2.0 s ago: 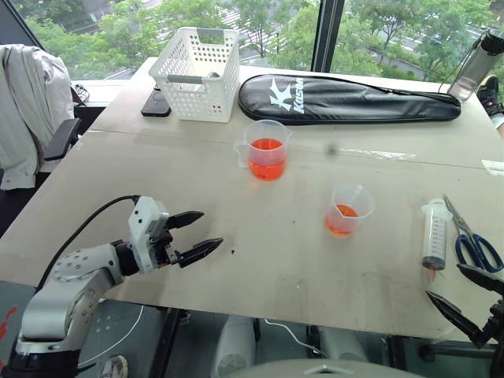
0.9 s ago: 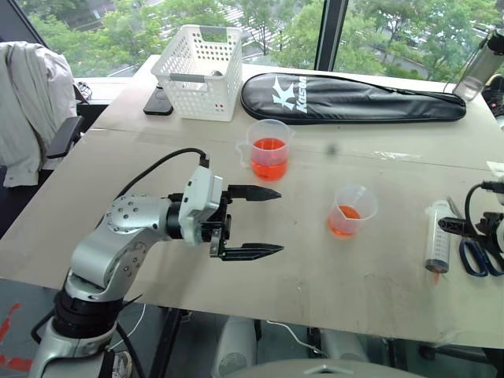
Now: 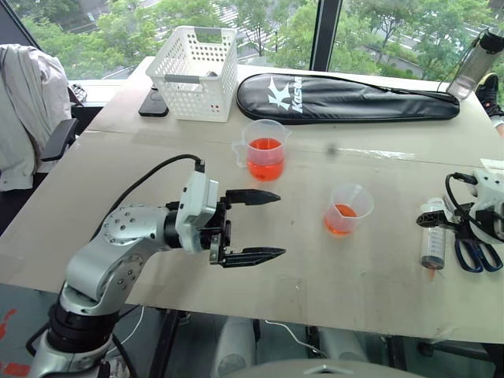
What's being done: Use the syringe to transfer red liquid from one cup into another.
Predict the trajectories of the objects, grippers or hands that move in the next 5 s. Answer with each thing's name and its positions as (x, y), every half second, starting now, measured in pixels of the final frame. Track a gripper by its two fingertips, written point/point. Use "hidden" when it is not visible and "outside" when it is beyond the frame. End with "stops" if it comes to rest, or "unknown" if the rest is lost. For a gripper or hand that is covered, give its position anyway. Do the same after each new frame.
clear plastic syringe: (436, 235) (434, 234) (411, 110) (287, 46) (263, 81) (260, 98) (264, 106) stops
left gripper: (281, 198)/(286, 250) (280, 196)/(286, 249) (265, 162)/(283, 201) (200, 85)/(234, 103) (144, 51)/(184, 58) (159, 45)/(198, 54) (206, 53)/(239, 72) (221, 50)/(254, 68) (251, 61)/(257, 67) stops
right gripper: (416, 220)/(438, 226) (420, 229)/(429, 228) (396, 112)/(411, 110) (272, 33)/(298, 30) (255, 83)/(277, 76) (252, 106)/(272, 98) (254, 113)/(274, 107) stops

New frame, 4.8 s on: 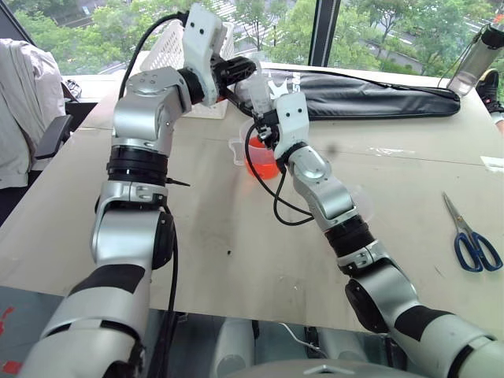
clear plastic syringe: (262, 106) (261, 106) (261, 105) (258, 101) (257, 100) (256, 96) (261, 71) (275, 47) (329, 71) (371, 126) (368, 150)
left gripper: (251, 61)/(257, 66) (249, 57)/(254, 62) (247, 52)/(253, 57) (230, 40)/(251, 53) (226, 80)/(249, 92) (229, 86)/(252, 97) (228, 76)/(250, 87) (227, 52)/(249, 61) (242, 46)/(263, 54) (283, 66)/(302, 85) (328, 76)/(346, 104)
right gripper: (254, 114)/(273, 109) (253, 114)/(272, 109) (253, 114)/(272, 109) (250, 112)/(270, 107) (248, 112)/(269, 108) (248, 108)/(269, 104) (249, 86)/(272, 82) (259, 49)/(289, 47) (310, 74)/(345, 69) (352, 134)/(385, 128) (351, 157)/(381, 150)

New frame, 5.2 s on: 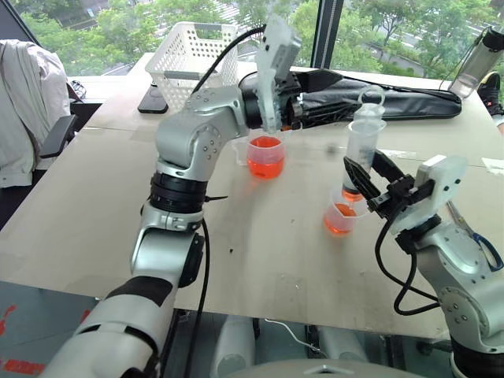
clear plastic syringe: (361, 150) (364, 148) (362, 147) (354, 154) (353, 163) (355, 164) (376, 146) (375, 140) (370, 142) (296, 112) (210, 183)
left gripper: (343, 76)/(361, 105) (364, 82)/(371, 92) (369, 85)/(374, 91) (362, 99)/(367, 105) (358, 113)/(363, 119) (360, 115)/(365, 120) (360, 114)/(369, 132) (356, 126)/(370, 146) (373, 129)/(384, 142) (290, 87)/(300, 93) (212, 163)/(218, 167)
right gripper: (344, 157)/(374, 150) (348, 151)/(377, 146) (346, 151)/(374, 146) (338, 159)/(365, 154) (338, 163)/(365, 158) (340, 165)/(368, 159) (359, 150)/(390, 144) (354, 150)/(388, 138) (339, 158)/(382, 139) (365, 197)/(399, 159) (365, 254)/(383, 201)

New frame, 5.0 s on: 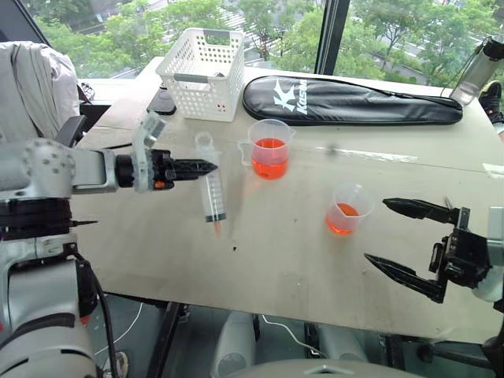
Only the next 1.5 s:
clear plastic syringe: (210, 183) (205, 190) (200, 188) (196, 187)
left gripper: (212, 163)/(218, 167) (213, 162)/(223, 170) (215, 150)/(232, 161) (218, 137)/(240, 153)
right gripper: (365, 254)/(383, 201) (365, 256)/(383, 204) (366, 255)/(386, 207) (368, 255)/(389, 209)

